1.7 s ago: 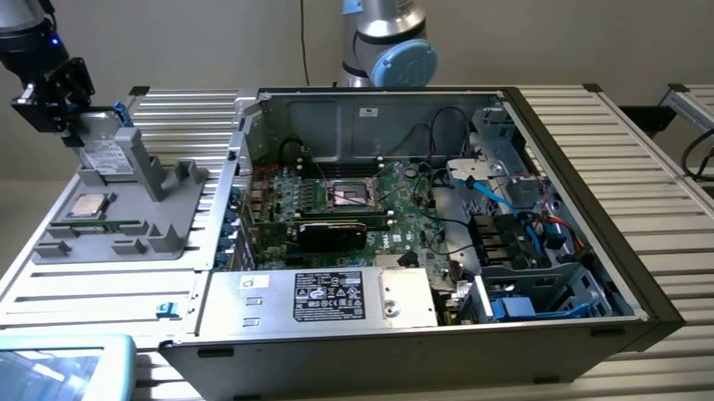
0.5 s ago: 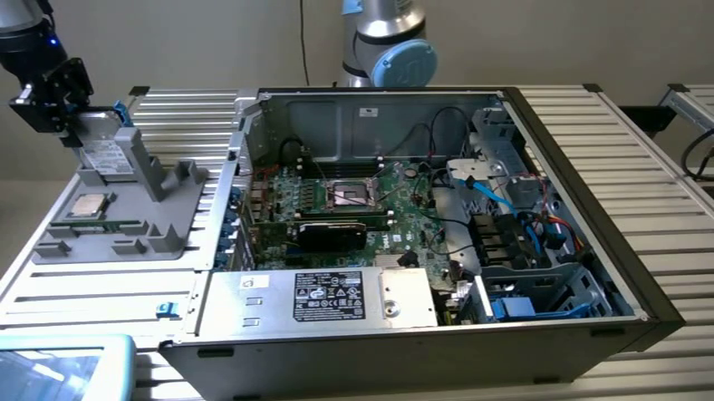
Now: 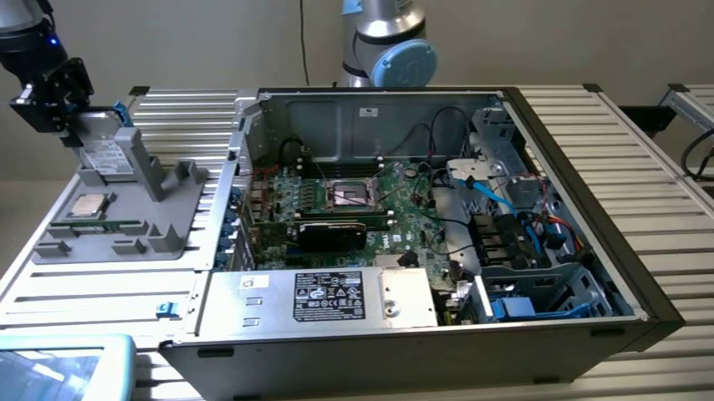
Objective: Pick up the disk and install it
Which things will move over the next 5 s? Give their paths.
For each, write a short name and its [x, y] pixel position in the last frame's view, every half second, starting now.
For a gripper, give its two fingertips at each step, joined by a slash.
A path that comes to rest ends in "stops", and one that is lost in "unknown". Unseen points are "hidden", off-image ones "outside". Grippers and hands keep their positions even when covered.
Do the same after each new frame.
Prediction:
hard disk in blue caddy: [108, 145] [108, 145] [108, 145] [108, 145] [108, 145] [108, 145] [107, 143] [105, 140] [100, 131] [94, 120] [87, 109]
gripper: [94, 132]/[80, 152] [95, 132]/[81, 151] [95, 132]/[81, 151] [95, 133]/[82, 151] [93, 138]/[86, 148] [93, 138]/[86, 148] [92, 137]/[85, 147] [91, 134]/[84, 145] [86, 125]/[78, 136] [80, 115]/[71, 125] [72, 103]/[63, 113]

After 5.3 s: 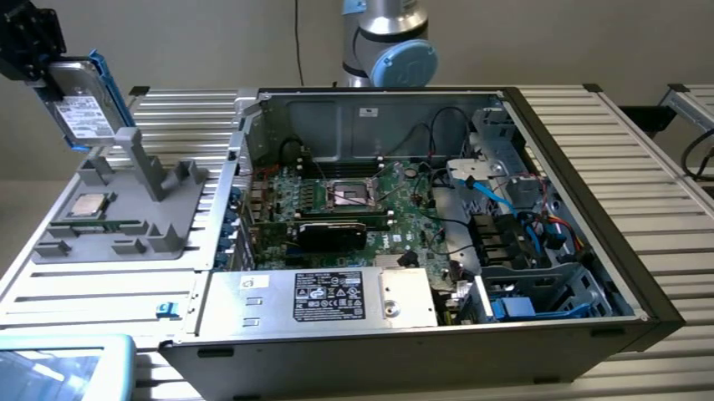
hard disk in blue caddy: [84, 102] [80, 95] [83, 87] [87, 78] [91, 69] [95, 62] [100, 53] [105, 45] [110, 37] [116, 29] [124, 22]
gripper: [68, 97]/[59, 107] [64, 89]/[54, 99] [65, 81]/[55, 90] [69, 72]/[59, 81] [73, 63]/[63, 72] [78, 55]/[68, 64] [82, 46]/[72, 55] [86, 37]/[76, 46] [90, 28]/[80, 37] [96, 21]/[86, 29] [102, 13]/[93, 21]

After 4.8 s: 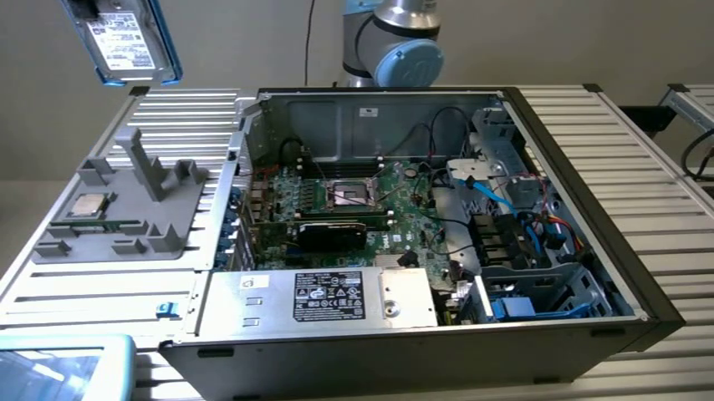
hard disk in blue caddy: [121, 25] [130, 18] [141, 11] [157, 10] [172, 10] [186, 11] [190, 14] [195, 18] [207, 21] [219, 23] [228, 26]
gripper: [100, 16]/[90, 25] [106, 8]/[97, 16] [119, 2]/[110, 10] [137, 2]/[128, 10] [154, 1]/[146, 9] [164, 1]/[157, 9] [166, 5]/[159, 13] [172, 8]/[165, 17] [182, 10]/[175, 19] [195, 12]/[188, 21] [206, 14]/[200, 23]

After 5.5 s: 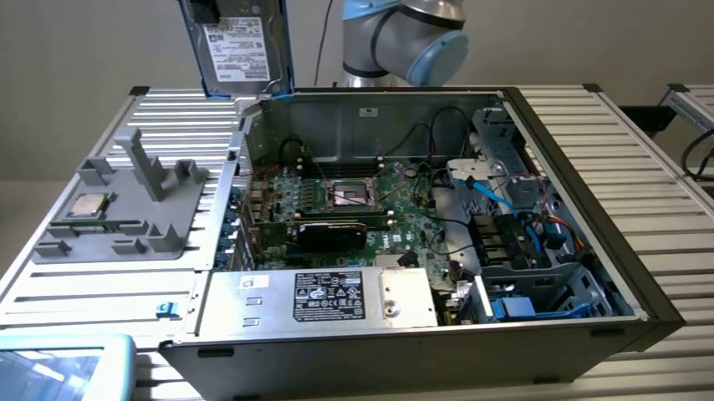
hard disk in blue caddy: [236, 29] [249, 33] [261, 36] [274, 40] [287, 43] [307, 43] [323, 43] [336, 42] [339, 42] [357, 42] [370, 45]
gripper: [214, 17]/[208, 27] [222, 21]/[217, 32] [235, 23]/[230, 34] [249, 26]/[244, 37] [262, 29]/[259, 41] [281, 29]/[278, 40] [300, 26]/[299, 38] [309, 26]/[308, 38] [310, 26]/[309, 38] [329, 26]/[329, 37] [344, 28]/[345, 39]

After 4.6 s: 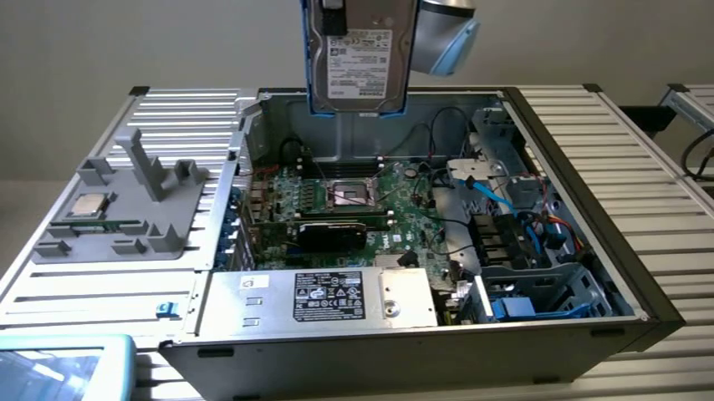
hard disk in blue caddy: [360, 42] [373, 46] [384, 49] [394, 53] [400, 57] [412, 61] [427, 66] [450, 69] [472, 71] [490, 79] [507, 86]
gripper: [333, 26]/[333, 37] [346, 28]/[347, 40] [355, 32]/[357, 44] [363, 36]/[365, 48] [368, 39]/[371, 51] [378, 43]/[381, 55] [394, 47]/[398, 60] [416, 49]/[422, 61] [438, 51]/[445, 64] [459, 56]/[467, 69] [473, 63]/[483, 77]

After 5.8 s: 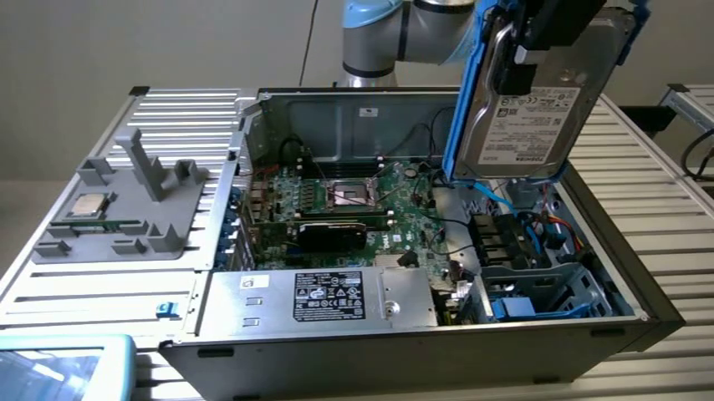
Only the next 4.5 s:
hard disk in blue caddy: [535, 98] [554, 109] [573, 120] [591, 131] [606, 144] [618, 158] [619, 170] [620, 182] [620, 193] [616, 202]
gripper: [497, 76]/[509, 92] [514, 85]/[528, 102] [531, 94]/[547, 113] [548, 104]/[566, 124] [564, 114]/[584, 136] [579, 126]/[601, 150] [585, 139]/[607, 164] [583, 152]/[605, 177] [583, 162]/[605, 188] [581, 171]/[602, 197]

